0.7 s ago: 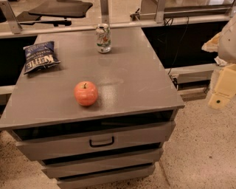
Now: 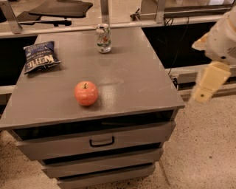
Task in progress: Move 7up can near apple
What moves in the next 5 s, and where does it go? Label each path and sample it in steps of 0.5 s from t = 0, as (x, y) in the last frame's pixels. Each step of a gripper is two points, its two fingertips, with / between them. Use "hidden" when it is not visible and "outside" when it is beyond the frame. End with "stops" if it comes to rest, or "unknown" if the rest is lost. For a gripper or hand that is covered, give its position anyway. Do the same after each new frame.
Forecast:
7up can: (104, 38) (104, 38) (104, 38) (104, 38) (104, 38) (104, 38) (104, 38) (104, 38) (104, 38) (105, 38) (109, 38)
robot gripper: (195, 103)/(192, 46) (171, 96)/(173, 47) (146, 89)/(153, 48) (138, 77)/(148, 39) (129, 64)/(143, 30) (120, 54)/(136, 24) (110, 49)/(126, 24) (102, 47)/(115, 25) (96, 45)/(105, 27) (95, 41)/(99, 32) (100, 41)/(103, 32)

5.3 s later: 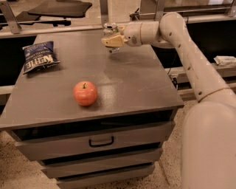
7up can: (112, 38) (115, 50) (117, 58) (118, 63) (116, 67) (114, 71) (112, 74) (110, 76) (108, 78) stops
robot gripper: (103, 41)/(106, 32) (106, 55)/(110, 42) (109, 64)/(112, 50) (110, 69)/(113, 54) (108, 73)/(111, 58) (106, 78)/(109, 61) (106, 83)/(106, 63) (107, 88)/(102, 65) (107, 93)/(97, 66) (125, 85)/(119, 53) (143, 78)/(141, 40)

